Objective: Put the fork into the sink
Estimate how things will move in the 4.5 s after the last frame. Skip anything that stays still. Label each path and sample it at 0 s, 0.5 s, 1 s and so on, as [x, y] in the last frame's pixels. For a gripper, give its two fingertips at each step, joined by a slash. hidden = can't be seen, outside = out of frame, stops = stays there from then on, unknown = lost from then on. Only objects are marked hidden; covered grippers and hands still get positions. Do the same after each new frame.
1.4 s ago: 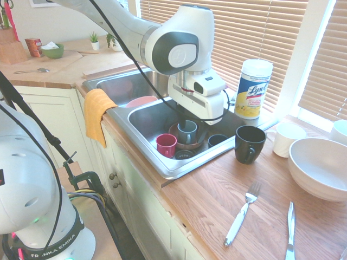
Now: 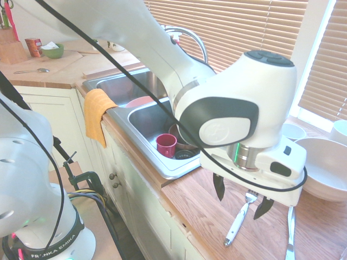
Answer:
white-handled fork: [242, 213] [242, 213] [242, 213] [242, 213] [241, 210] [239, 205] [237, 133] [222, 127] [205, 132] [192, 135]
gripper: [255, 212]/[223, 196] [253, 219]/[222, 202] [253, 220]/[222, 203] [250, 219]/[223, 204] [244, 217]/[230, 209] [237, 214]/[237, 213] [242, 139]/[242, 139] [196, 101]/[196, 101] [190, 122]/[190, 121] [191, 138]/[191, 138]

